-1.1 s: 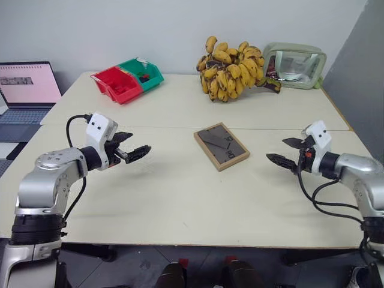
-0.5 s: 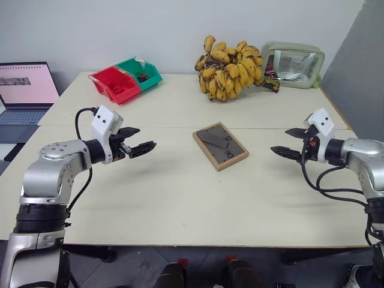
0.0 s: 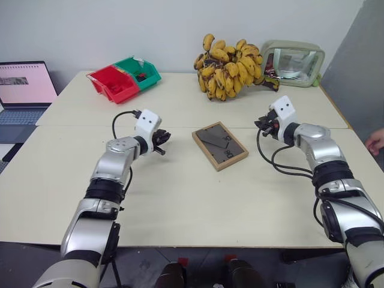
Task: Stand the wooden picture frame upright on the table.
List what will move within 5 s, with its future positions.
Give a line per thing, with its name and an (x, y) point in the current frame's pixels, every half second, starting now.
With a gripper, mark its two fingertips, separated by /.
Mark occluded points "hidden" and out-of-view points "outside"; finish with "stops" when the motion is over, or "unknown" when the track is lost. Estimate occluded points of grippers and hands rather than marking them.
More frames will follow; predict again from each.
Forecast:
wooden picture frame: (220, 146) (215, 151) (209, 157) (194, 179) (193, 181) (194, 180) (197, 180) (197, 180) (192, 181) (193, 177) (202, 155)
left gripper: (171, 134)/(166, 131) (180, 144)/(178, 142) (188, 153)/(187, 152) (173, 173)/(172, 172) (167, 178)/(165, 176) (161, 184)/(160, 183) (166, 189)/(164, 191) (181, 190)/(178, 193) (198, 191)/(193, 196) (198, 189)/(195, 193) (200, 169)/(197, 173)
right gripper: (254, 122)/(259, 119) (241, 134)/(244, 132) (224, 148)/(226, 146) (212, 172)/(214, 170) (223, 172)/(224, 170) (233, 170)/(234, 169) (228, 174)/(229, 172) (219, 176)/(220, 174) (212, 177)/(213, 175) (215, 170)/(217, 168) (233, 137)/(238, 131)

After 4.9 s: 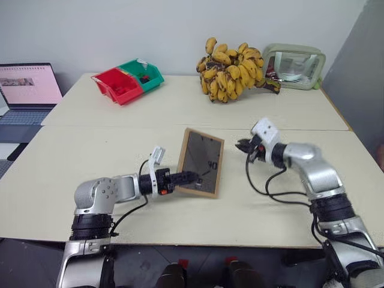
wooden picture frame: (200, 163) (199, 141) (196, 125) (197, 124) (200, 138) (206, 145) (208, 153) (207, 153) (199, 141) (186, 136) (183, 143)
left gripper: (199, 176)/(196, 179) (199, 158)/(196, 161) (197, 143)/(194, 147) (197, 142)/(195, 145) (199, 149)/(196, 153) (204, 155)/(201, 158) (207, 161)/(203, 165) (204, 161)/(198, 163) (188, 159)/(174, 155) (178, 160)/(157, 151) (179, 166)/(158, 155)
right gripper: (235, 145)/(238, 141) (214, 131)/(222, 121) (190, 122)/(203, 108) (201, 131)/(214, 115) (247, 116)/(241, 134) (236, 123)/(231, 144) (223, 134)/(224, 148) (220, 140)/(222, 147) (208, 147)/(211, 146) (193, 154)/(197, 147) (188, 163)/(192, 156)

